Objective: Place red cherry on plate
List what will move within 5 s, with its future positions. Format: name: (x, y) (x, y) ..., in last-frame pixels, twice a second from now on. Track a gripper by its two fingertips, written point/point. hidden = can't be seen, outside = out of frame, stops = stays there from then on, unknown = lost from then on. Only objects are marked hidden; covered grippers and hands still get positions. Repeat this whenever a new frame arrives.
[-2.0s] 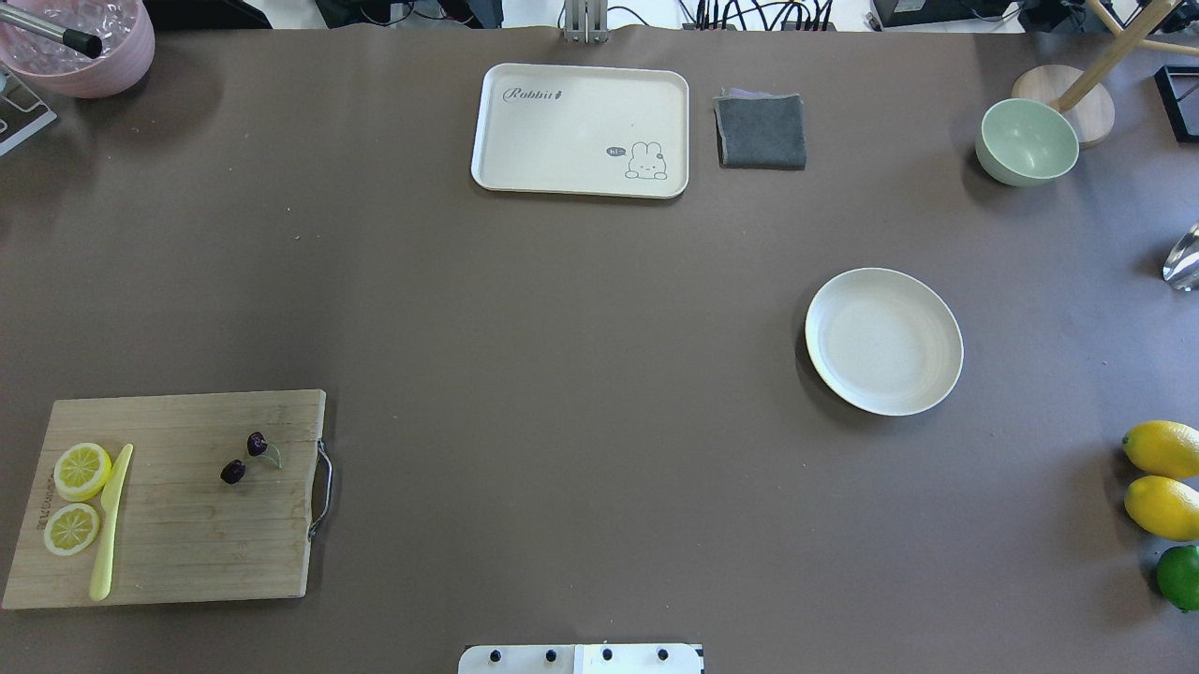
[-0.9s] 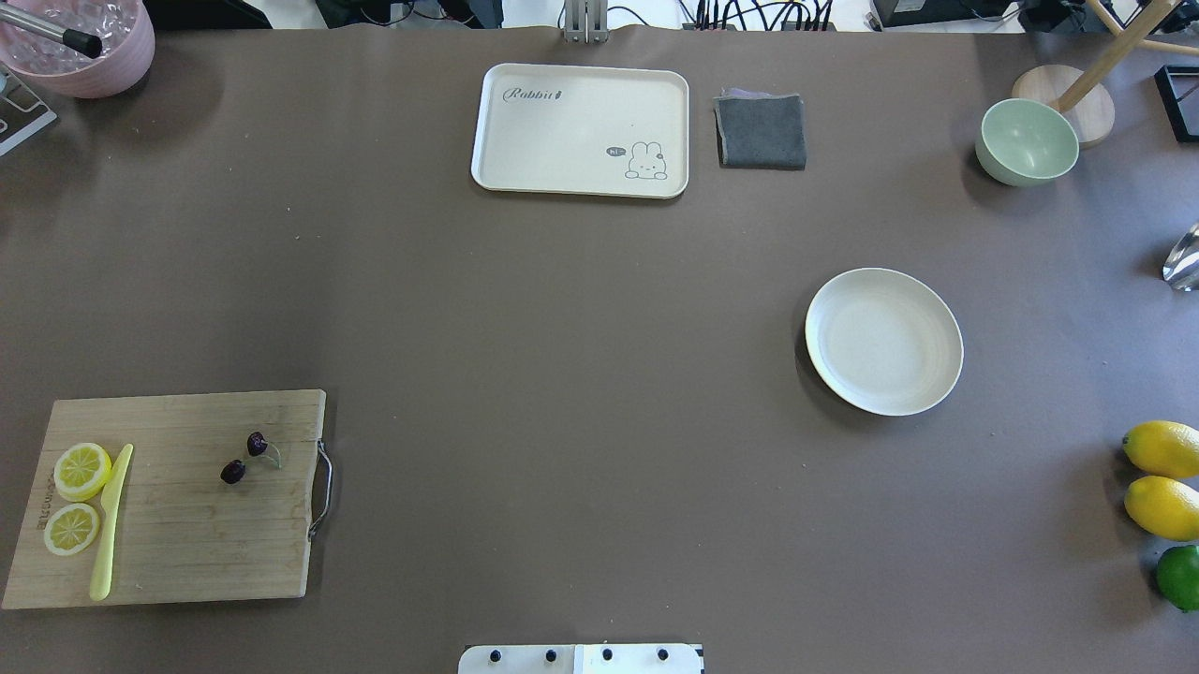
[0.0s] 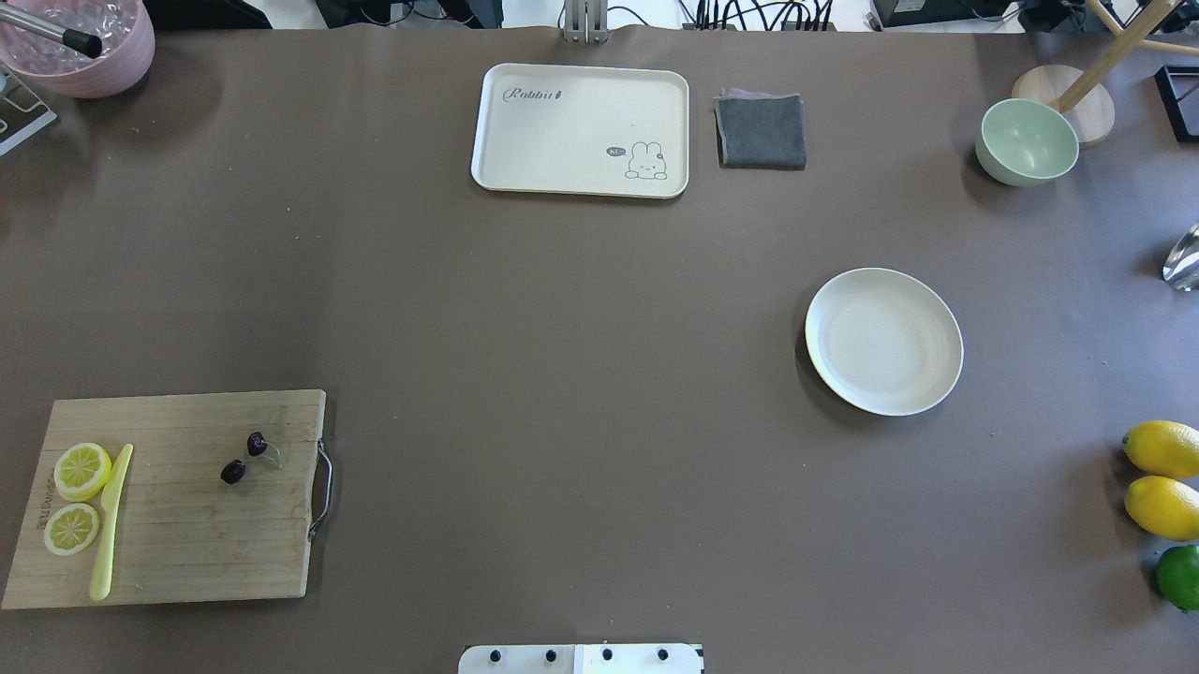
round white plate: (884, 341) (884, 341) (884, 341) (884, 341) (884, 341) (884, 341) (884, 341) (884, 341) (884, 341) (883, 341) (811, 325)
robot's right gripper: outside outside outside outside outside (1066, 295)/(1129, 295) (982, 303)/(1036, 303) (944, 315)/(994, 312) (932, 327)/(976, 324) (936, 335)/(960, 333) (924, 325)/(928, 325)

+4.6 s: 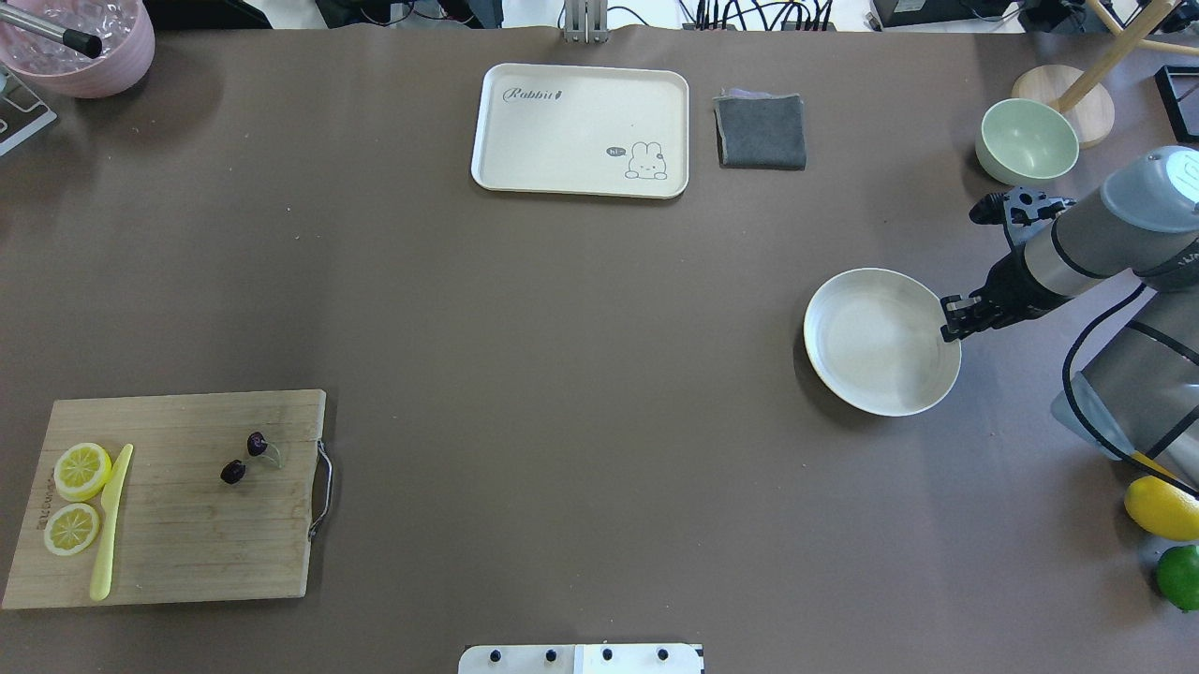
round white plate: (882, 341) (791, 321) (698, 308) (619, 349) (593, 383) (581, 401) (573, 406) (570, 412) (572, 417) stops
pair of dark red cherries: (247, 457) (247, 457) (247, 457) (247, 457) (247, 457) (247, 457) (246, 455) (299, 452) (407, 449) (516, 447) (585, 443)
robot's left gripper: outside outside outside/(24, 333) (107, 387)/(179, 393) (213, 414)/(277, 426) (239, 431)/(282, 441) (253, 439)/(272, 443) (274, 434)/(285, 437) (422, 395)/(433, 396) (539, 415)/(551, 415) (586, 426)/(598, 425)
robot's right gripper: (940, 336)/(956, 334) (901, 314)/(904, 314) (773, 311)/(776, 311) (693, 358)/(696, 359) (669, 392)/(672, 392) (657, 407)/(661, 407) (654, 410)/(657, 411) (639, 424)/(650, 426) (649, 385)/(700, 398) (765, 306)/(834, 321) (856, 299)/(924, 304)

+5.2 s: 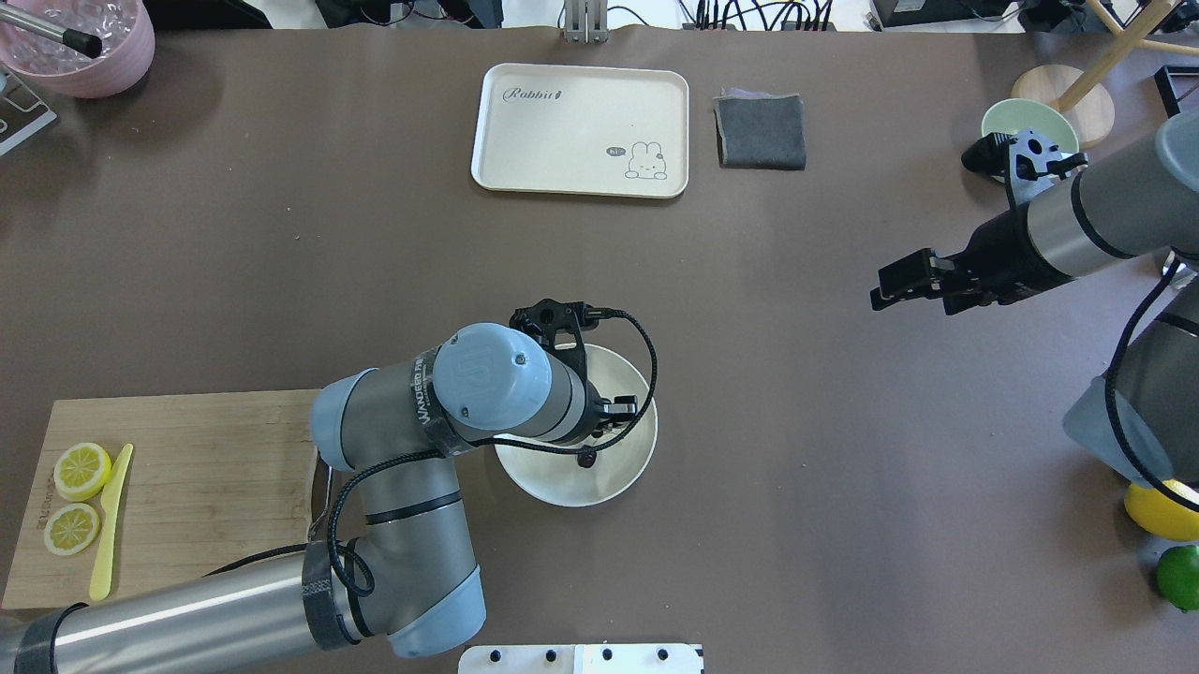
robot's left gripper: (592, 423)/(605, 422) (532, 389)/(600, 385) (355, 307)/(426, 313) (103, 264)/(170, 286) outside outside outside outside stops
robot's right gripper: (874, 302)/(941, 306) (934, 296)/(999, 296) (988, 282)/(1054, 278) (1068, 273)/(1133, 262) (1136, 274)/outside (1180, 265)/outside outside outside outside outside outside

